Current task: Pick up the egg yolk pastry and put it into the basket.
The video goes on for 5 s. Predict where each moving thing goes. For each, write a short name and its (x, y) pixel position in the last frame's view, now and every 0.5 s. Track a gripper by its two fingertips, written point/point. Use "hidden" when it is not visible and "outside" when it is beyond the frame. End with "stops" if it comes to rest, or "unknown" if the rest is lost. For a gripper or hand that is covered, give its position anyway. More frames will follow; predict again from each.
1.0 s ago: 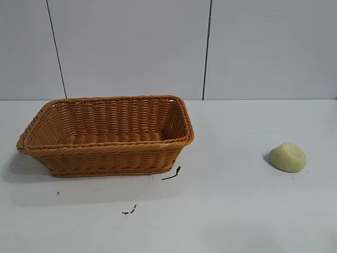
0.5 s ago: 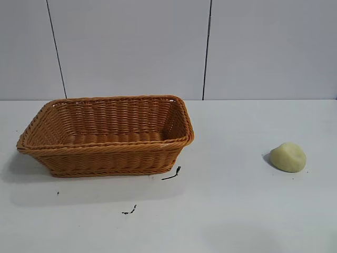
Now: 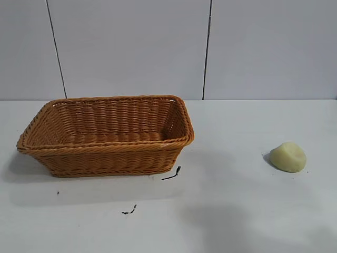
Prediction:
pale yellow egg yolk pastry: (288, 157) (288, 157) (288, 157) (288, 157) (288, 157) (287, 157) (287, 156) (289, 151) (266, 96) (220, 47) (123, 96)
black robot gripper: outside outside (317, 119)/(336, 117) (281, 145)/(329, 143) (267, 155)/(314, 153) (258, 158)/(303, 154) (266, 163)/(306, 156) (282, 160)/(301, 150) (260, 106)/(279, 94) (213, 57)/(232, 43) (118, 104)/(135, 91)

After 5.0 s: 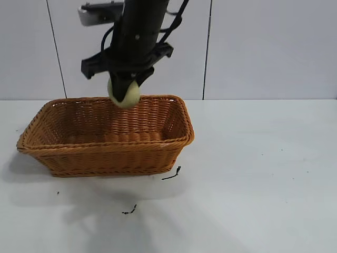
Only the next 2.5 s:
pale yellow egg yolk pastry: (124, 92) (118, 135) stops
black robot gripper: (120, 102)/(134, 89) (105, 122)/(142, 108) (171, 76)/(211, 69) (257, 66)/(301, 64) (289, 70)/(336, 67) outside

